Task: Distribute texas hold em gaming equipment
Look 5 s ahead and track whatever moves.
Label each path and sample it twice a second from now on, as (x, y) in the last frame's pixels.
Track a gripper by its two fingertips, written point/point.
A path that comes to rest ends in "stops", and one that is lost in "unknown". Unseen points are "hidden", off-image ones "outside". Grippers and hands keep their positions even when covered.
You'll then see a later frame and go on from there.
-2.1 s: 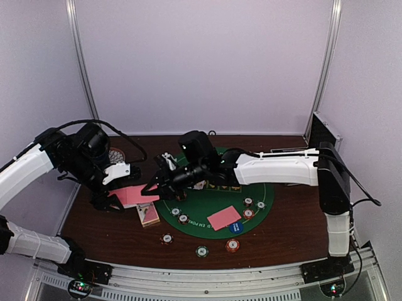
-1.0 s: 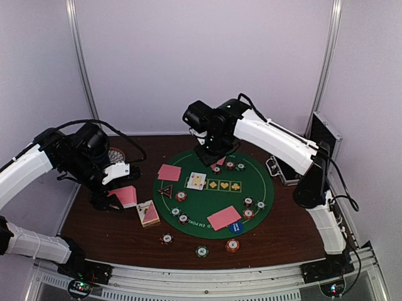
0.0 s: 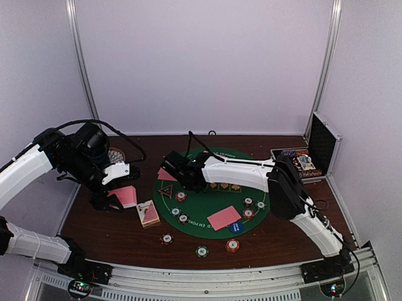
robot's right gripper: (205, 169)/(206, 167) (205, 175)/(206, 172) (203, 187)/(206, 179) (202, 193)/(210, 175) (207, 172)/(227, 157) (187, 180)/(211, 181) (145, 187)/(164, 200) (131, 188)/(146, 203) (120, 190)/(134, 206) (115, 192)/(128, 208) (120, 194)/(131, 207)

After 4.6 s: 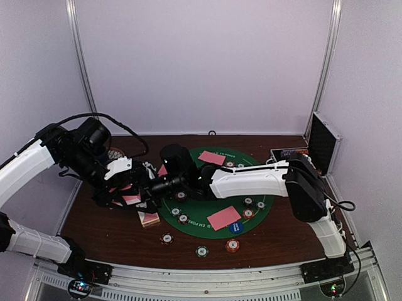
red-backed playing card: (125, 193) (126, 193) (131, 192) (131, 192) (132, 191) (132, 190) (149, 183) (171, 175) (201, 167) hidden hidden
robot's right gripper: (115, 193)/(128, 209) (122, 194)/(132, 206) (127, 192)/(136, 204) (129, 189)/(139, 201) (134, 188)/(139, 195) (140, 191)/(141, 193) (148, 189)/(148, 189) (176, 176)/(176, 176) (204, 164)/(204, 164) (228, 159)/(228, 159) (210, 167)/(210, 167)

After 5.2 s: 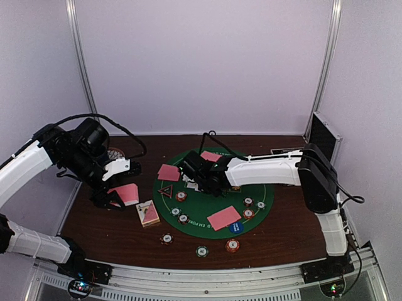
robot's right gripper: (211, 173)/(211, 173) (212, 184)/(212, 180) (212, 195)/(215, 181) (211, 185)/(222, 165) (213, 160)/(234, 147) (208, 194)/(216, 189) (205, 204)/(211, 201) (205, 193)/(210, 192) (205, 188)/(213, 187) (183, 159)/(203, 164) (152, 178)/(170, 188)

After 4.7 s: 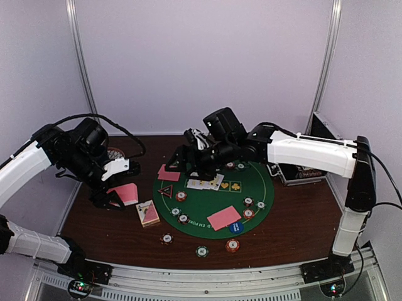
red-backed playing card: (124, 193) (124, 193) (124, 193) (124, 193) (124, 193) (128, 192) (130, 191) (131, 191) (131, 191) (162, 176) (216, 169)
robot's right gripper: (166, 168)/(186, 176) (143, 189)/(162, 200) (131, 191)/(147, 205) (118, 190)/(131, 205) (116, 195)/(128, 209) (124, 194)/(134, 206) (129, 191)/(140, 204) (137, 189)/(142, 195) (141, 191)/(141, 191) (166, 177)/(166, 177) (227, 164)/(227, 164)

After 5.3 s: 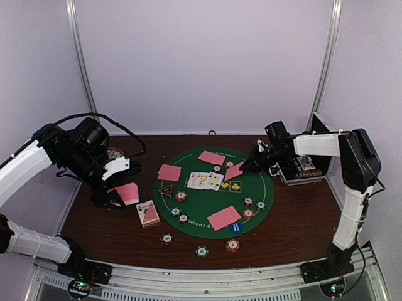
red-backed playing card: (235, 171) (232, 174) (234, 178) (234, 180) (234, 180) (234, 180) hidden hidden hidden hidden hidden
robot's right gripper: (240, 169)/(240, 169) (238, 173)/(238, 173) (242, 177)/(246, 181) (236, 168)/(252, 175) (206, 162)/(227, 170) (166, 174)/(184, 186) (143, 185)/(159, 198) (126, 186)/(141, 200) (115, 191)/(130, 205) (115, 194)/(128, 208) (126, 191)/(138, 204)

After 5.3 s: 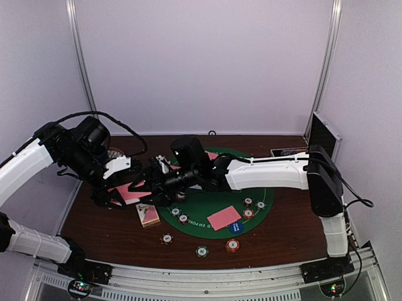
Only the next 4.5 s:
deck of red-backed cards: (125, 194) (125, 194) (125, 194) (125, 194) (125, 194) (124, 196) (123, 203) (125, 210) (127, 217) (129, 222)
red-backed playing card: (134, 191) (134, 190) (138, 187) (158, 177) (216, 170) (228, 183) (227, 184) (226, 186) stops
robot's left gripper: (126, 191)/(126, 207) (126, 191)/(126, 207) (125, 191)/(126, 207) (125, 190)/(126, 207) (125, 190)/(125, 207) (124, 192)/(124, 209) (117, 194)/(119, 210) (109, 209)/(112, 224) (118, 216)/(121, 229) (127, 214)/(130, 233)
robot's right gripper: (130, 189)/(143, 201) (132, 179)/(144, 192) (138, 184)/(142, 188) (165, 175)/(165, 175) (231, 169)/(231, 169) (230, 181)/(230, 181) (230, 183)/(237, 187) (235, 174)/(253, 180) (236, 165)/(257, 172) (242, 173)/(264, 179)

